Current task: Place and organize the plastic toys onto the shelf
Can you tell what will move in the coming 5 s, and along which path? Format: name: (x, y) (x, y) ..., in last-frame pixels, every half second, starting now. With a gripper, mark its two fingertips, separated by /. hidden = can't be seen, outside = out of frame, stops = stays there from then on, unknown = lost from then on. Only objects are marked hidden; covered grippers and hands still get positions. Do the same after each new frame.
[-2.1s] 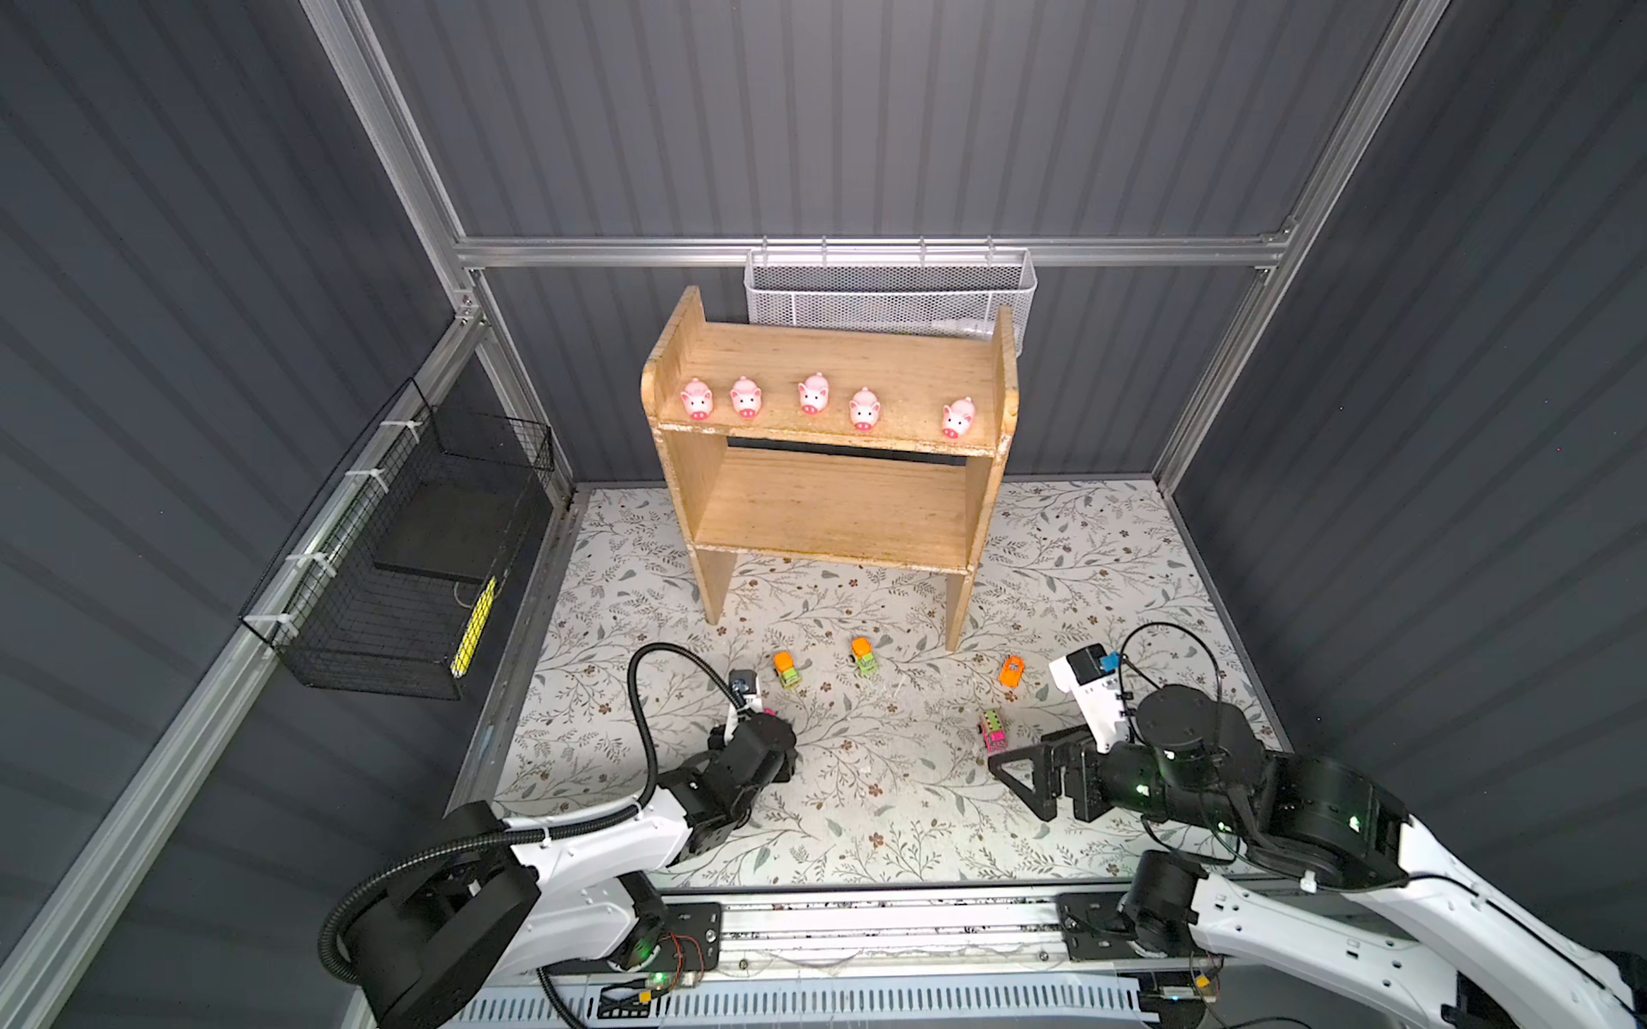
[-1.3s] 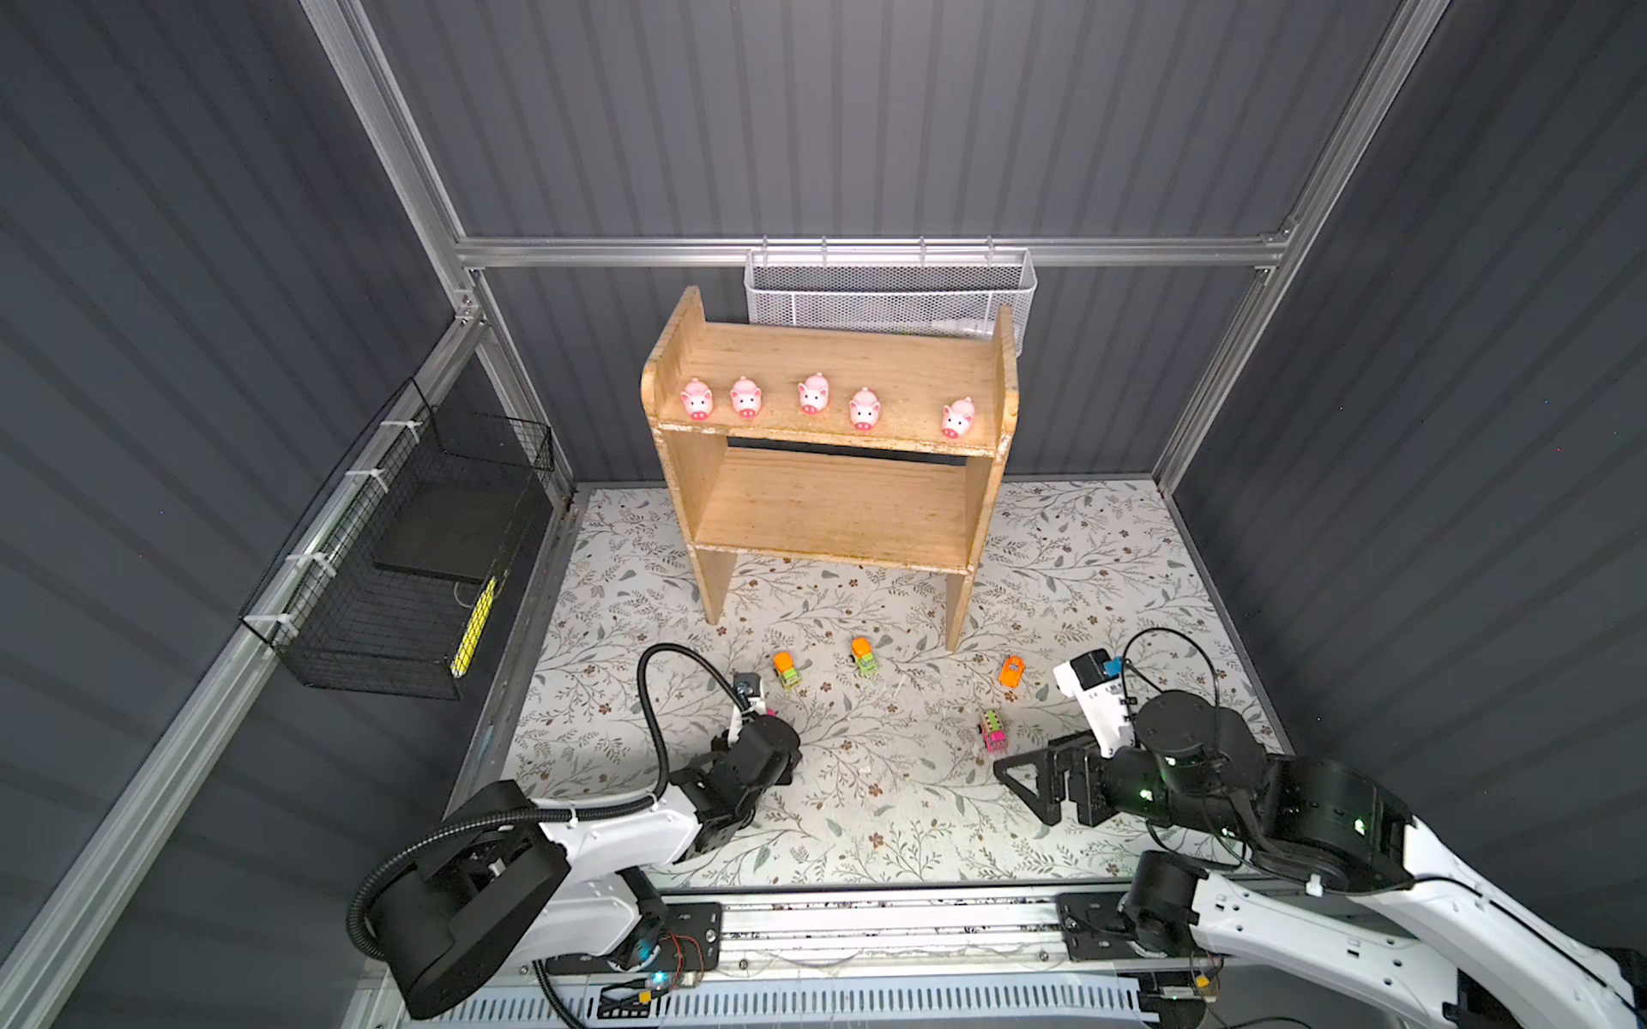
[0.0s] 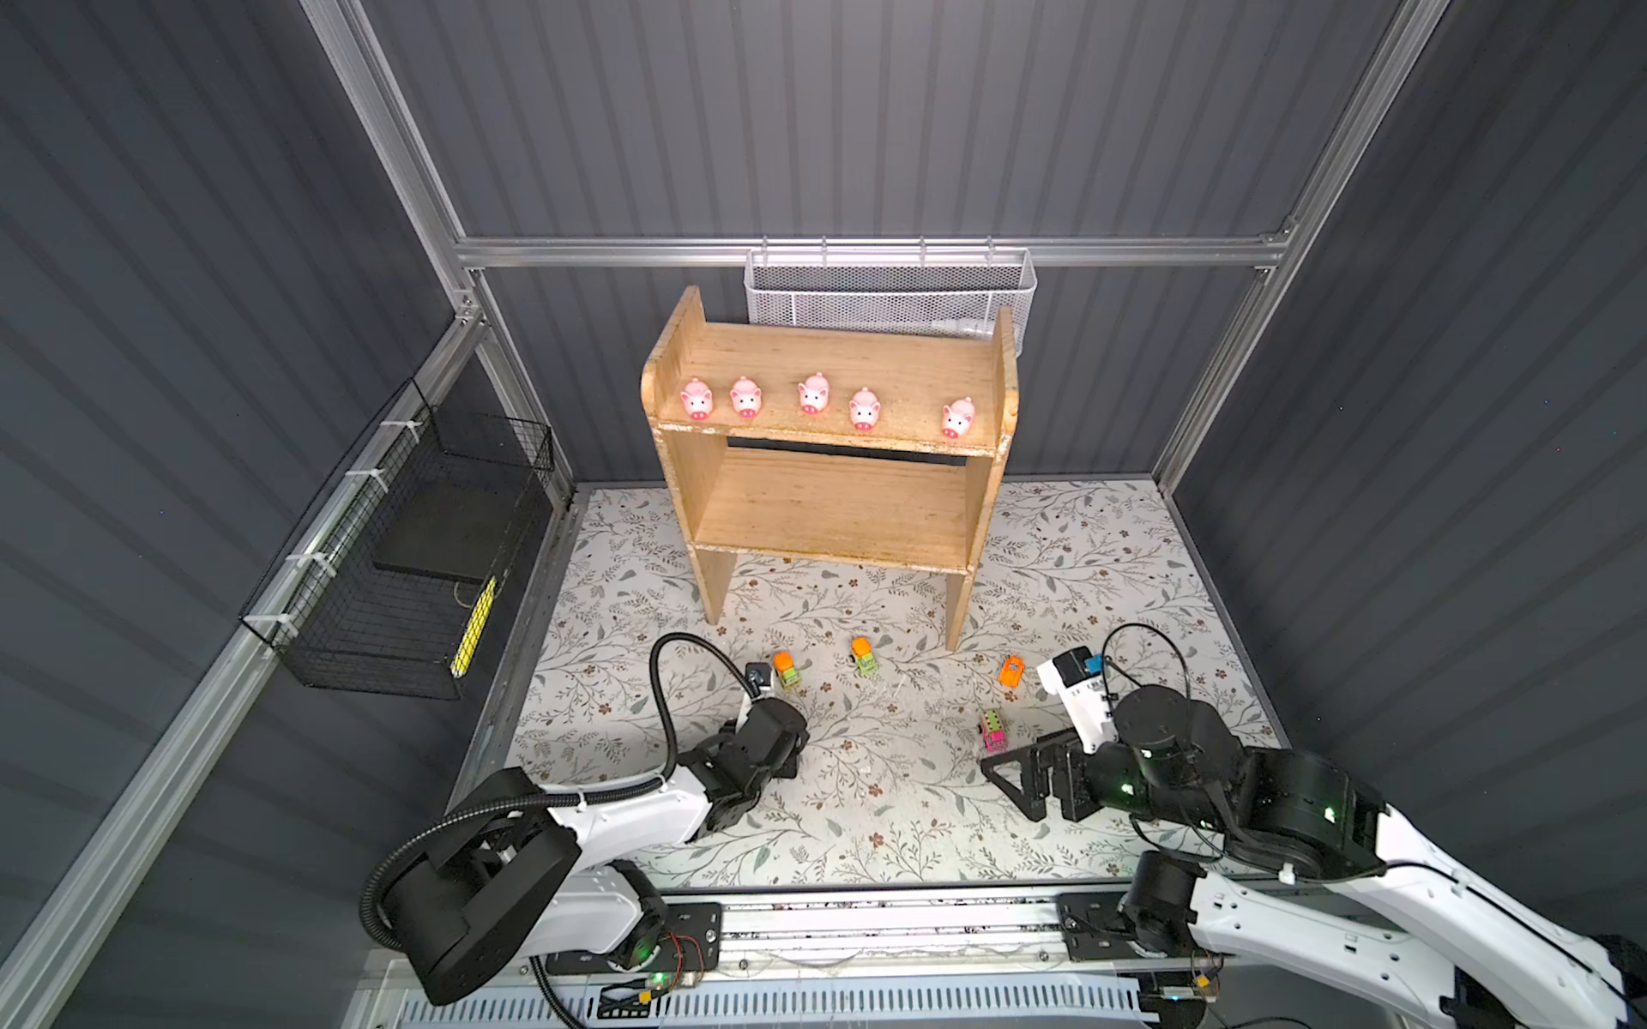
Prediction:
robot's left gripper: (756, 726)/(790, 727) (765, 724)/(782, 724) (766, 712)/(783, 712) (758, 721)/(784, 722) (764, 725)/(779, 725) (761, 718)/(776, 718) (775, 641)/(791, 642) (770, 587)/(786, 588) (759, 552)/(775, 553) (739, 527)/(754, 527) (738, 510)/(755, 511)
robot's right gripper: (983, 766)/(1036, 745) (987, 768)/(1040, 748) (987, 770)/(1041, 751) (983, 770)/(1038, 750) (989, 770)/(1043, 750) (988, 770)/(1042, 750) (977, 752)/(1031, 729) (970, 727)/(1025, 701) (971, 707)/(1029, 682) (968, 686)/(1028, 667) (974, 676)/(1033, 660)

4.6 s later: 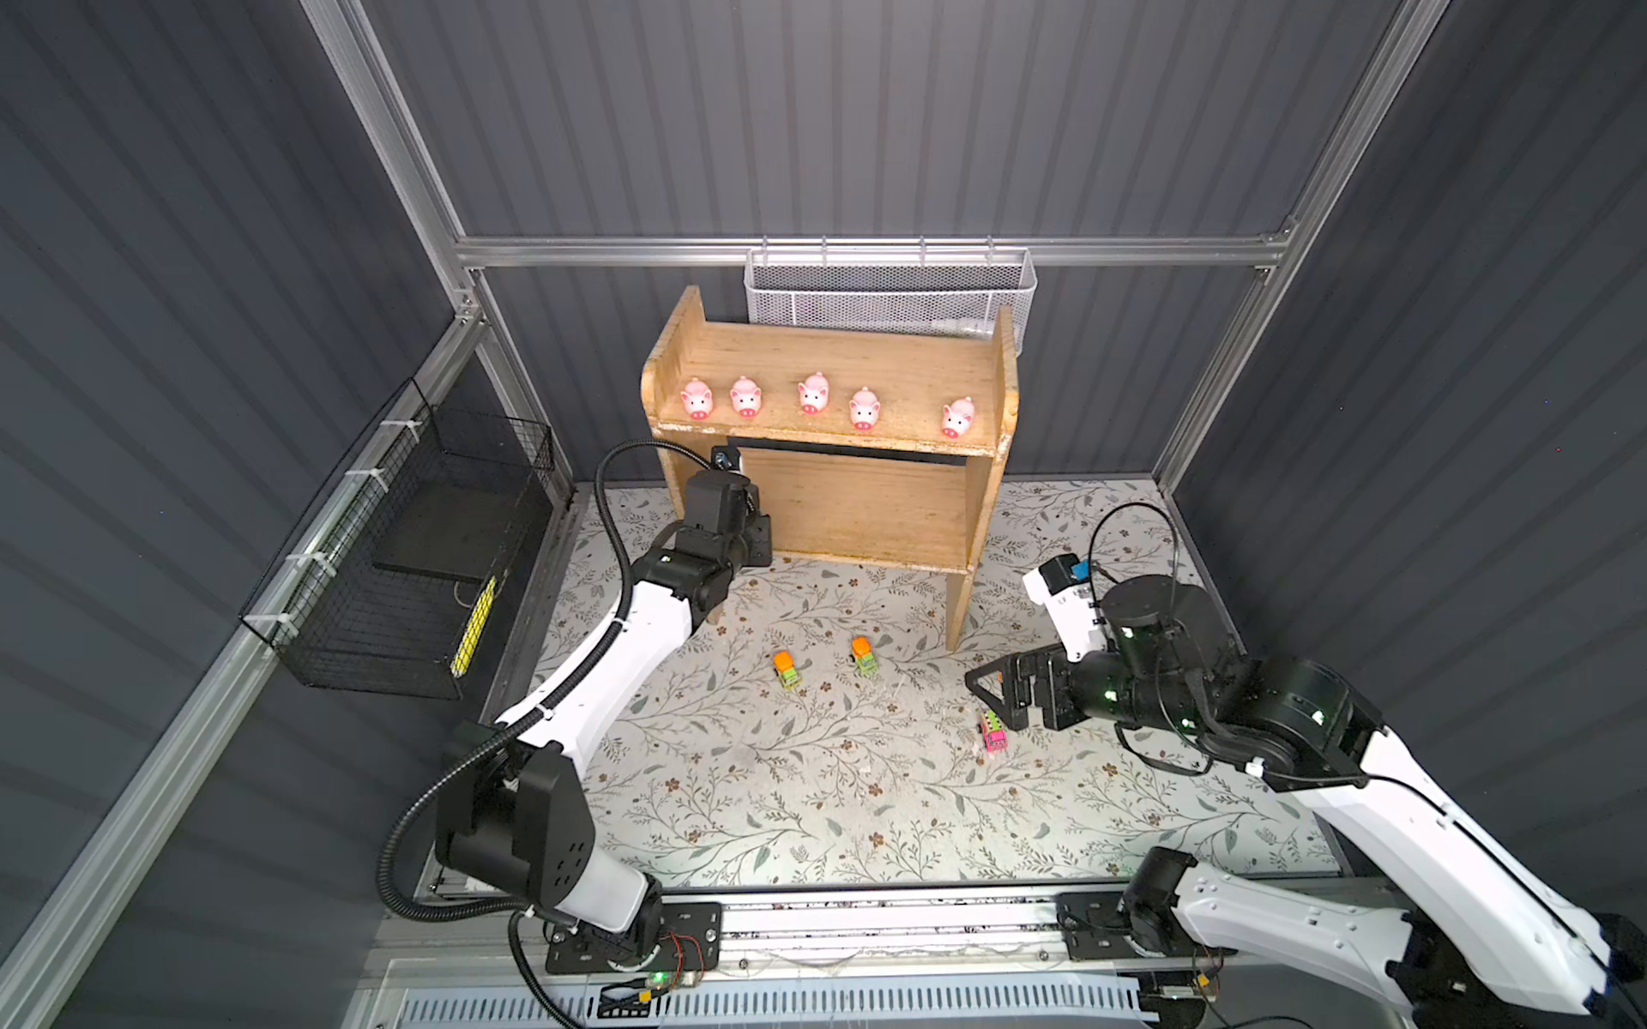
robot's left gripper: (737, 521)/(753, 521) (734, 510)/(760, 511) (727, 514)/(766, 515) (713, 509)/(765, 510) (698, 558)/(752, 553) (708, 671)/(760, 662) (705, 730)/(752, 709) (766, 693)/(807, 678) (775, 679)/(806, 666) (764, 665)/(790, 654) (768, 669)/(793, 660)
robot's right gripper: (968, 682)/(1028, 663) (975, 675)/(1034, 659) (977, 674)/(1035, 659) (979, 676)/(1035, 660) (968, 695)/(1023, 678) (928, 722)/(984, 702) (914, 730)/(976, 711) (944, 723)/(1007, 706) (984, 727)/(1048, 714) stops

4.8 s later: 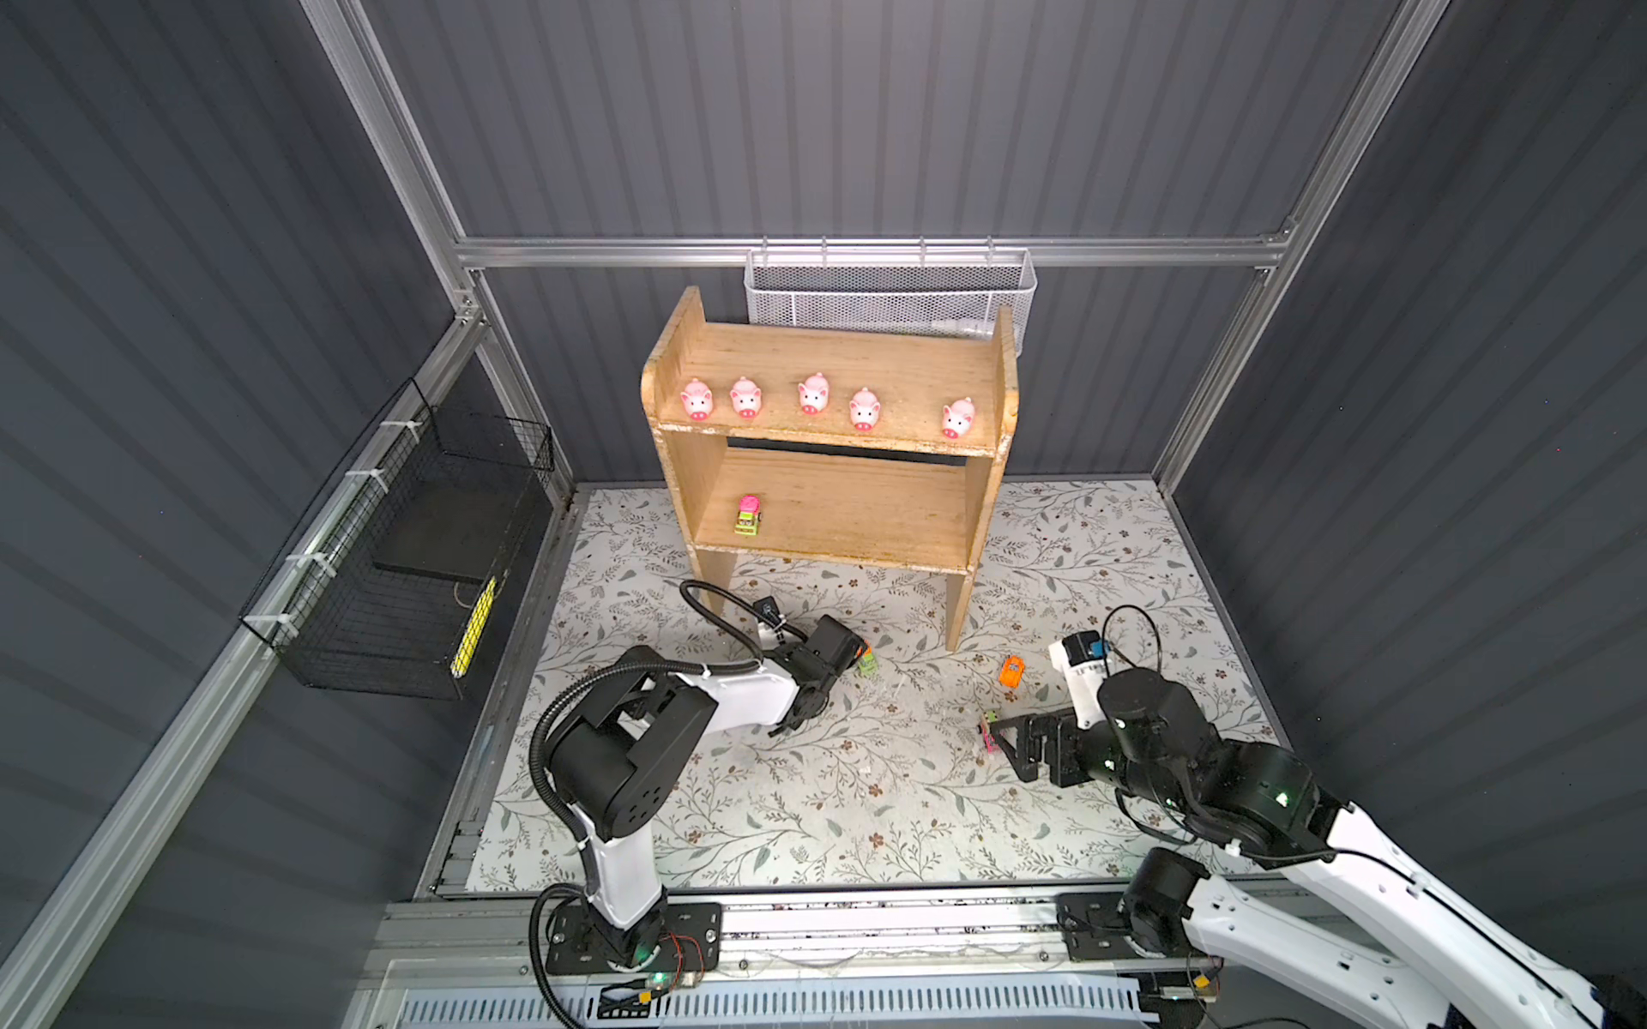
robot's left gripper: (767, 667)/(792, 657) (772, 668)/(791, 661) (775, 667)/(790, 662) (781, 654)/(798, 651) (778, 612)/(797, 612) (781, 568)/(801, 570) (789, 551)/(807, 554) (796, 523)/(814, 526) (792, 516)/(809, 519) (776, 507)/(794, 509) (777, 509)/(801, 512)
robot's right gripper: (992, 729)/(1054, 717) (994, 732)/(1055, 720) (996, 736)/(1057, 724) (992, 739)/(1052, 726) (984, 721)/(1043, 710) (985, 699)/(1042, 688) (982, 697)/(1040, 685) (986, 680)/(1046, 670) stops

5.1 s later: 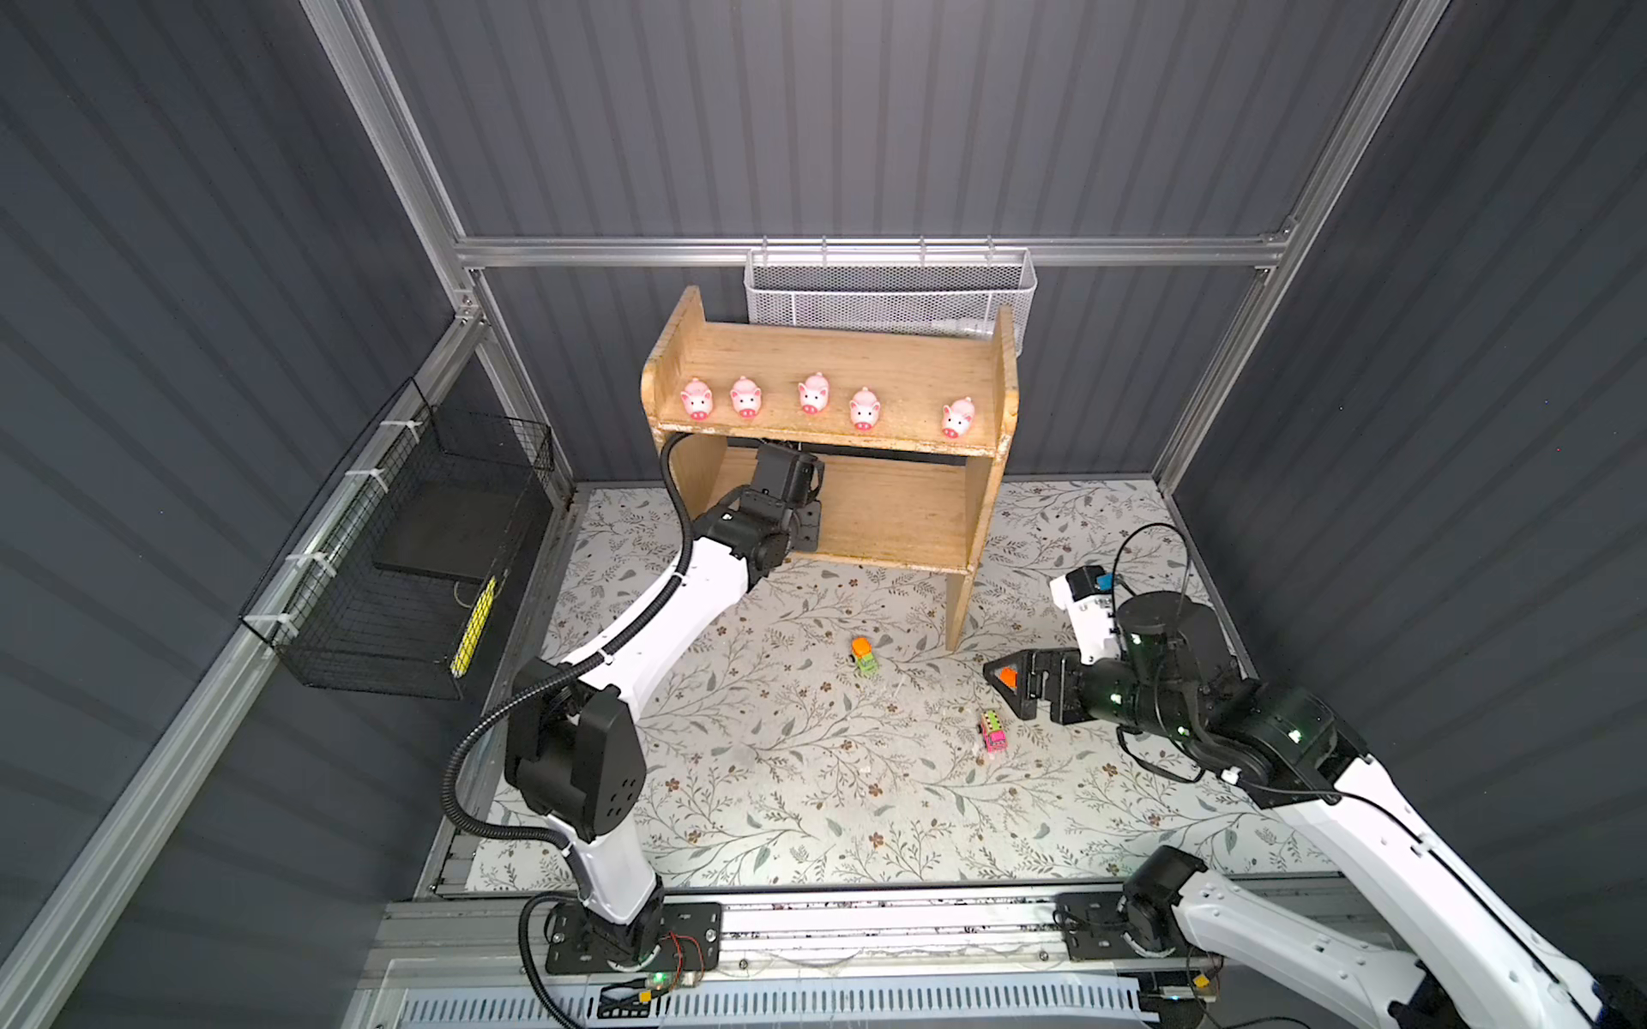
robot's left gripper: (775, 509)/(803, 512) (770, 506)/(810, 510) (767, 503)/(810, 509) (751, 529)/(798, 534) (741, 634)/(788, 633) (775, 696)/(827, 692) (814, 686)/(867, 678) (842, 667)/(892, 659) (838, 661)/(878, 653) (847, 657)/(874, 653) (851, 658)/(867, 655)
robot's right gripper: (986, 671)/(1045, 666) (984, 669)/(1042, 664) (983, 672)/(1040, 667) (981, 679)/(1037, 674) (976, 725)/(1034, 715) (1006, 761)/(1064, 756) (1016, 760)/(1077, 758) (1028, 752)/(1088, 751) stops

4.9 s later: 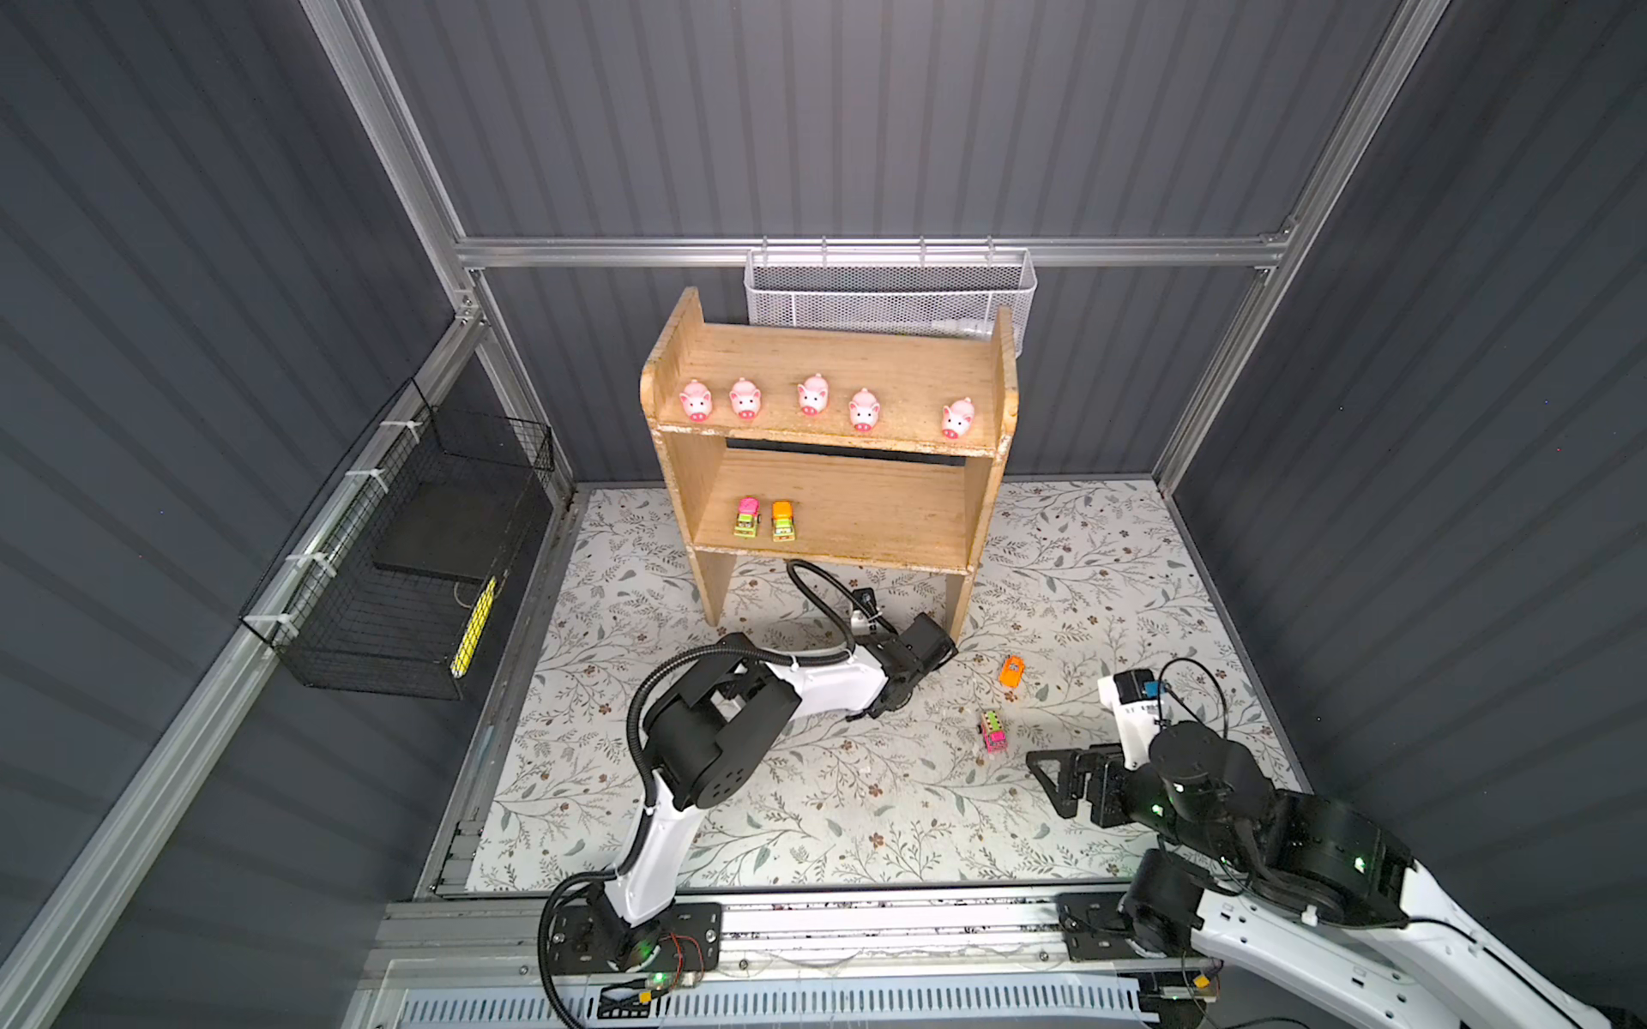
robot's left gripper: (851, 658)/(867, 656) (847, 662)/(863, 661) (829, 657)/(847, 656) (793, 647)/(813, 645) (798, 597)/(819, 597) (813, 551)/(833, 552) (816, 529)/(835, 530) (814, 528)/(833, 528) (808, 523)/(846, 524) (803, 513)/(848, 514) (794, 536)/(840, 534)
robot's right gripper: (1028, 757)/(1088, 751) (1029, 754)/(1089, 747) (1014, 749)/(1075, 741) (978, 732)/(1039, 725) (955, 705)/(1014, 695) (978, 701)/(1037, 686) (948, 673)/(1013, 650) (959, 662)/(1025, 642) (959, 660)/(1023, 642) (957, 661)/(1020, 644) (975, 673)/(1037, 658)

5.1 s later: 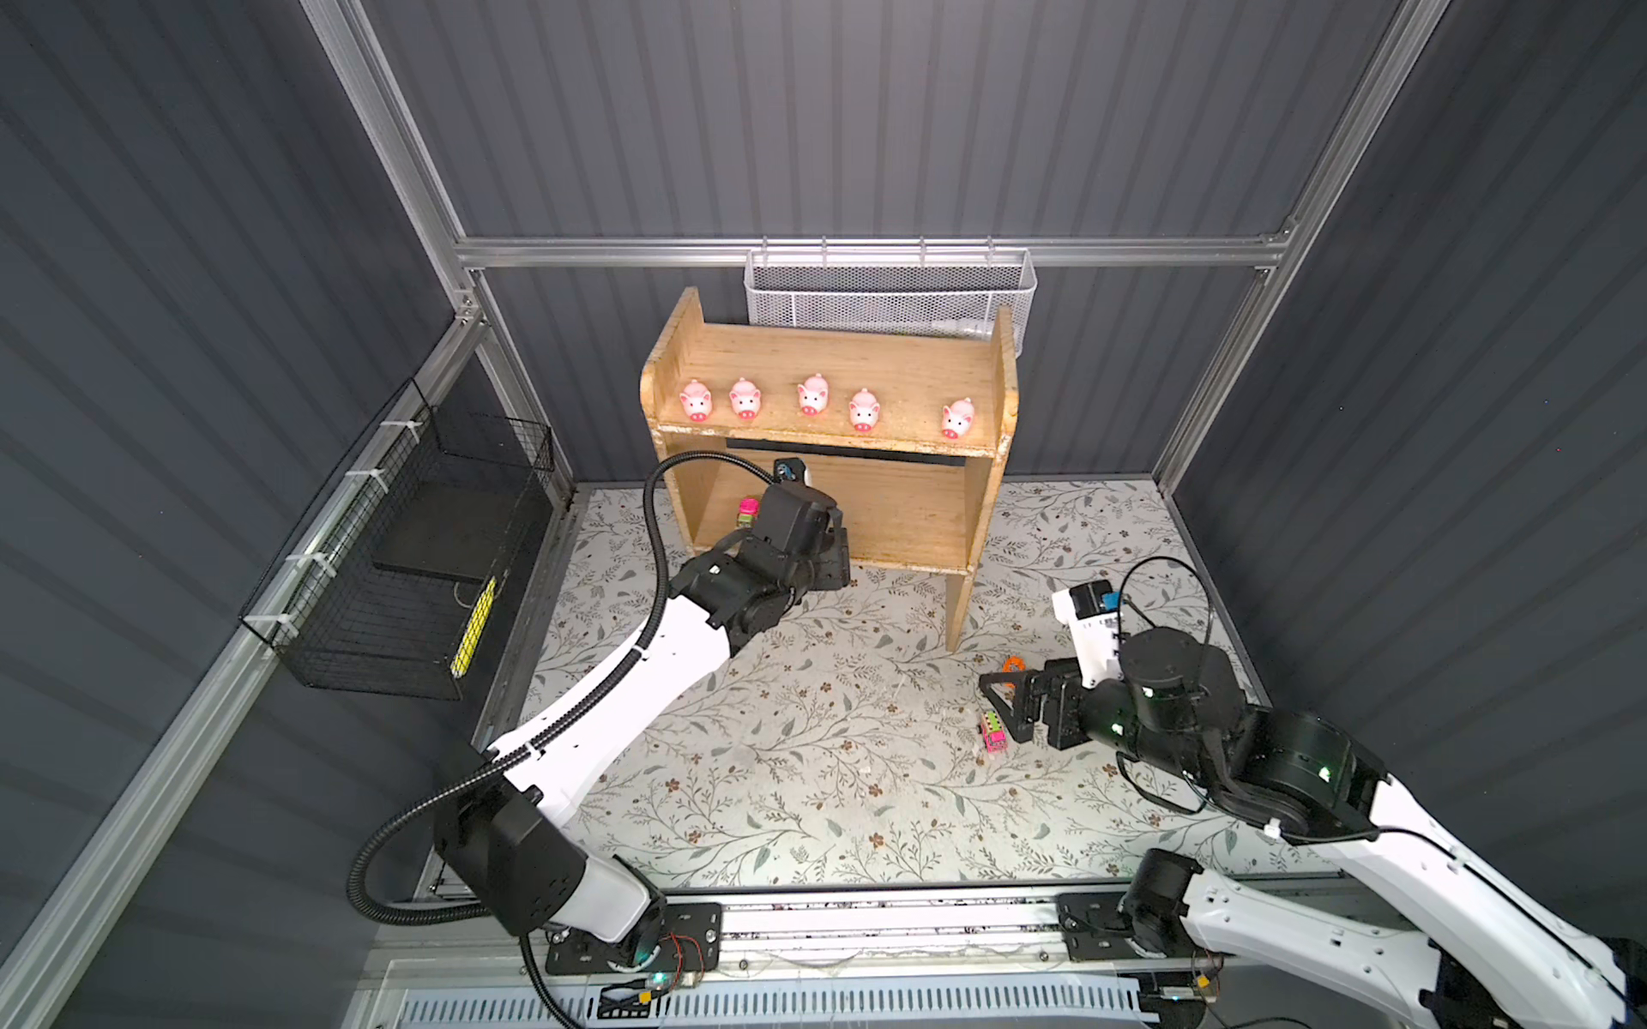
robot's left gripper: (796, 545)/(843, 544) (853, 688)/(901, 694) (917, 754)/(970, 763) (985, 737)/(1039, 744) (957, 722)/(1003, 725) (958, 726)/(987, 728) (959, 726)/(981, 730) (957, 725)/(973, 729) (932, 686)/(951, 689) (875, 629)/(895, 631) (837, 559)/(857, 560)
robot's right gripper: (982, 680)/(1044, 666) (1034, 698)/(1101, 695) (1101, 723)/(1170, 735) (1130, 724)/(1200, 742) (1155, 729)/(1224, 749) (1153, 729)/(1222, 748) (1145, 730)/(1214, 748) (1145, 731)/(1214, 750) (1094, 723)/(1162, 734) (1044, 689)/(1109, 691) (1033, 666)/(1097, 665)

